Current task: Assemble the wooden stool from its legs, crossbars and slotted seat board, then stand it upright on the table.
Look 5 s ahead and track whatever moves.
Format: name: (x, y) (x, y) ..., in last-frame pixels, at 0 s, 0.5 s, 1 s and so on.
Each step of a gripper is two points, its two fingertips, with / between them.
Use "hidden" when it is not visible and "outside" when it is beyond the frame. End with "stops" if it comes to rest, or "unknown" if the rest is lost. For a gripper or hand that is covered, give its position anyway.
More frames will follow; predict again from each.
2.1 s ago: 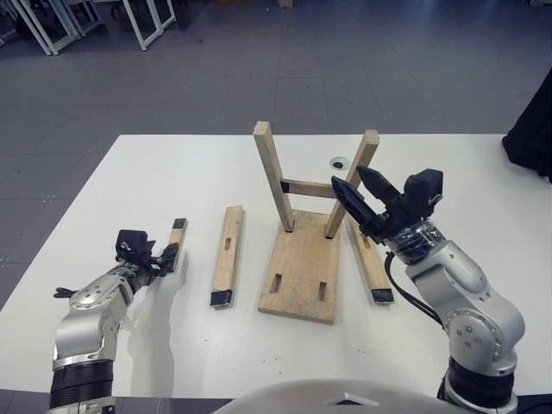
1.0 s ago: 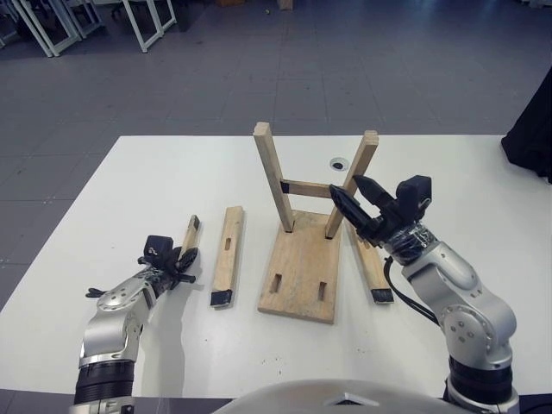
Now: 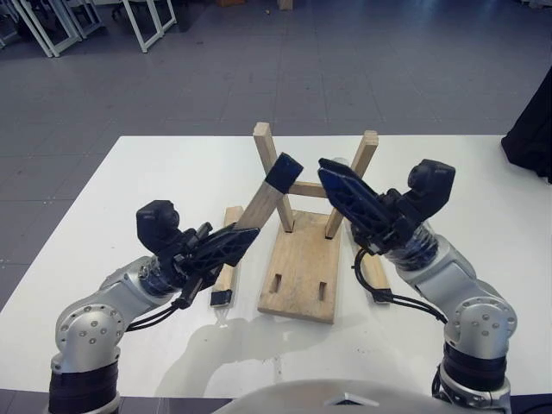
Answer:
short wooden crossbar with black ends: (259, 210) (275, 219) (323, 207) (375, 206) (384, 223) (384, 219) (390, 217) stops
slotted wooden leg: (369, 253) (369, 253) (369, 253) (369, 253) (372, 251) (378, 247) (384, 246) stops
left gripper: (243, 223)/(260, 229) (257, 228)/(275, 237) (262, 232)/(274, 241) (258, 233)/(266, 239) (255, 232)/(268, 236) (267, 237)/(280, 242) (269, 237)/(282, 241) (272, 238)/(285, 243) (275, 244)/(288, 249) stops
right gripper: (318, 170)/(320, 159) (289, 186)/(300, 175) (335, 173)/(348, 169) (388, 177)/(401, 174) (388, 199)/(401, 193) (382, 198)/(393, 192) (382, 198)/(398, 192) (394, 154)/(421, 149) (405, 102)/(435, 97) (392, 135)/(418, 132) (398, 197)/(421, 198)

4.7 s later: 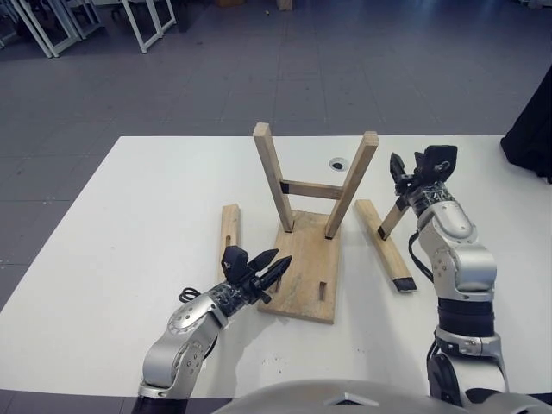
short wooden crossbar with black ends: (394, 216) (392, 216) (391, 216) (432, 172) (430, 169) (370, 239) (372, 253) (366, 258) (344, 235) (314, 194) (285, 152)
slotted wooden leg: (386, 246) (385, 246) (381, 245) (380, 179) (351, 170) (310, 256) (310, 258) (305, 263) (285, 245) (256, 213) (227, 180)
left gripper: (279, 249)/(292, 255) (274, 243)/(287, 251) (279, 242)/(292, 250) (279, 234)/(291, 242) (285, 238)/(293, 249) (301, 254)/(305, 270) (300, 248)/(303, 267) (296, 246)/(304, 265) (276, 230)/(290, 246) (244, 201)/(261, 213) (212, 173)/(232, 179)
right gripper: (392, 153)/(417, 153) (401, 226)/(423, 229) (382, 248)/(404, 246) (377, 229)/(395, 225) (359, 239)/(371, 228) (326, 297)/(332, 275) (320, 302)/(326, 279) (314, 307)/(320, 283) (315, 303)/(321, 280) (321, 293)/(326, 273) (328, 283)/(332, 267)

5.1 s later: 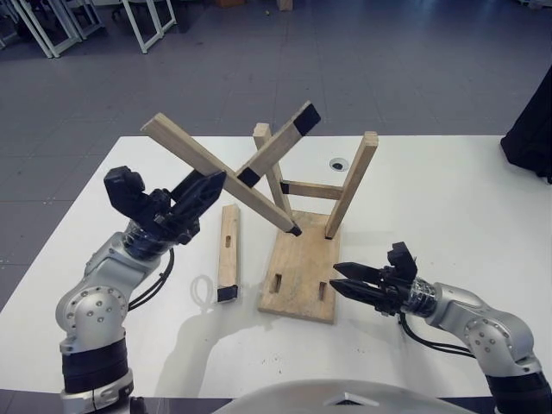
short wooden crossbar with black ends: (279, 144) (298, 230) (304, 238) (314, 252) (322, 256) (329, 256) (329, 256) (329, 256) (328, 254) stops
slotted wooden leg: (221, 173) (248, 234) (254, 245) (261, 254) (270, 256) (276, 254) (276, 254) (276, 254) (276, 253) (274, 245) (274, 245)
wooden seat board with two attached legs: (308, 231) (308, 231) (295, 232) (303, 228) (311, 222) (312, 221) (312, 221) (312, 221) (311, 220) stops
left gripper: (206, 167)/(226, 173) (241, 220)/(254, 238) (245, 229)/(260, 250) (254, 240)/(269, 267) (258, 248)/(272, 276) (237, 233)/(248, 262) (218, 112)/(244, 146) (285, 150)/(306, 188) (287, 159)/(308, 198) (192, 120)/(220, 135) (216, 233)/(239, 230)
right gripper: (329, 281)/(333, 266) (345, 267)/(351, 253) (342, 272)/(347, 257) (340, 276)/(345, 261) (337, 279)/(342, 264) (334, 282)/(340, 267) (333, 283)/(339, 268) (320, 280)/(329, 264) stops

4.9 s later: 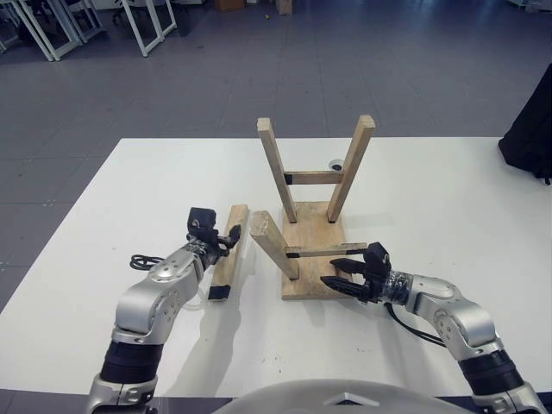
short wooden crossbar with black ends: (327, 250) (327, 250) (327, 250) (333, 252) (338, 254) (342, 255) (342, 255) (341, 256) (339, 256) (339, 256) (352, 258)
slotted wooden leg: (274, 245) (274, 245) (274, 245) (280, 249) (286, 253) (289, 255) (289, 255) (288, 255) (286, 255) (286, 255) (304, 265)
slotted wooden leg: (229, 252) (226, 255) (228, 253) (236, 205) (244, 158) (271, 148) (285, 182) (294, 203) (296, 207) (296, 208) (398, 151)
left gripper: (216, 229)/(239, 225) (216, 253)/(237, 250) (219, 250)/(238, 248) (224, 208)/(245, 211) (228, 167)/(253, 175) (252, 157)/(276, 169) (270, 185)/(285, 197) (282, 204)/(290, 215) (285, 209)/(289, 219) (284, 208)/(287, 219) (250, 189)/(257, 204)
right gripper: (320, 278)/(329, 262) (317, 277)/(325, 260) (317, 278)/(325, 260) (329, 261)/(338, 246) (341, 244)/(351, 231) (349, 216)/(360, 203) (334, 194)/(342, 184) (318, 180)/(323, 171) (301, 177)/(299, 168) (303, 179)/(300, 172) (388, 144)/(397, 123)

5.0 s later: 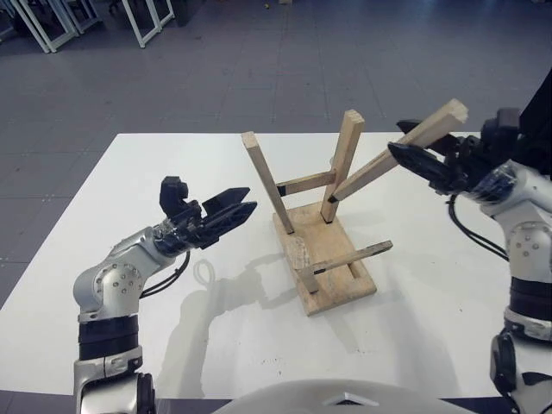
short wooden crossbar with black ends: (352, 258) (355, 257) (345, 260) (332, 263) (333, 263) (316, 262) (319, 261) (322, 263) (322, 263) (319, 264) (322, 283)
slotted wooden leg: (304, 265) (309, 265) (295, 261) (278, 255) (279, 256) (263, 248) (265, 250) (267, 255) (267, 255) (265, 258) (263, 273)
slotted wooden leg: (398, 151) (400, 193) (406, 232) (409, 247) (408, 242) (402, 254) (393, 255) (384, 258) (378, 258) (374, 257) (382, 280)
wooden seat board with two attached legs: (316, 222) (316, 222) (320, 224) (323, 225) (322, 225) (318, 225) (316, 225) (312, 226) (311, 227) (309, 227) (317, 239)
left gripper: (250, 189)/(257, 204) (269, 215)/(285, 239) (261, 217)/(279, 242) (248, 211)/(260, 233) (248, 207)/(262, 229) (233, 204)/(246, 226) (234, 210)/(247, 231) (239, 220)/(253, 242) (242, 226)/(260, 247) (244, 232)/(263, 254) (252, 236)/(272, 255)
right gripper: (388, 144)/(397, 123) (389, 193)/(393, 170) (396, 233)/(395, 210) (400, 245)/(398, 223) (400, 241)/(394, 216) (399, 259)/(395, 234) (386, 265)/(381, 238) (372, 270)/(369, 242) (364, 270)/(362, 243) (359, 270)/(356, 242) (374, 319)/(374, 279)

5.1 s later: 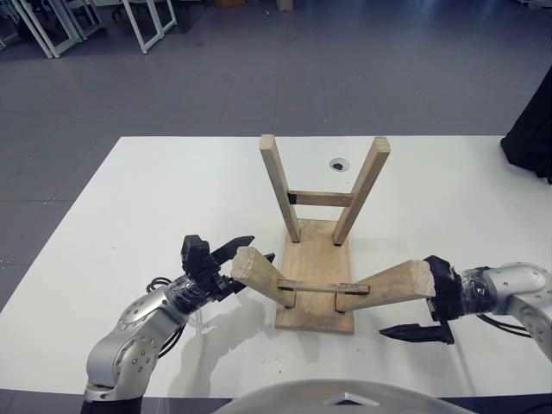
short wooden crossbar with black ends: (323, 287) (325, 270) (329, 229) (344, 215) (344, 215) (343, 215) (341, 214) (335, 217) (325, 223) (316, 226) (315, 226)
slotted wooden leg: (263, 277) (269, 265) (285, 235) (319, 231) (319, 231) (318, 231) (316, 231) (308, 232) (296, 235) (287, 236) (283, 236)
slotted wooden leg: (385, 286) (381, 265) (373, 211) (374, 188) (374, 188) (372, 188) (372, 188) (368, 190) (362, 194) (354, 197) (354, 197)
wooden seat board with two attached legs: (319, 241) (313, 231) (298, 204) (291, 201) (291, 201) (291, 201) (291, 200) (288, 201) (284, 202) (278, 204) (276, 204)
left gripper: (254, 237)/(274, 254) (243, 246)/(255, 271) (246, 257)/(264, 274) (247, 254)/(268, 270) (236, 244)/(258, 258) (239, 240)/(260, 255) (269, 215)/(292, 244) (295, 194)/(320, 232) (306, 186)/(332, 224) (305, 182)/(331, 220) (312, 191)/(335, 236)
right gripper: (379, 331)/(379, 288) (357, 333)/(366, 288) (345, 271)/(371, 241) (351, 254)/(381, 227) (344, 158)/(396, 83) (340, 177)/(367, 126) (341, 176)/(373, 130) (337, 172)/(378, 126) (328, 175)/(368, 132) (320, 178)/(357, 140) (331, 190)/(366, 157)

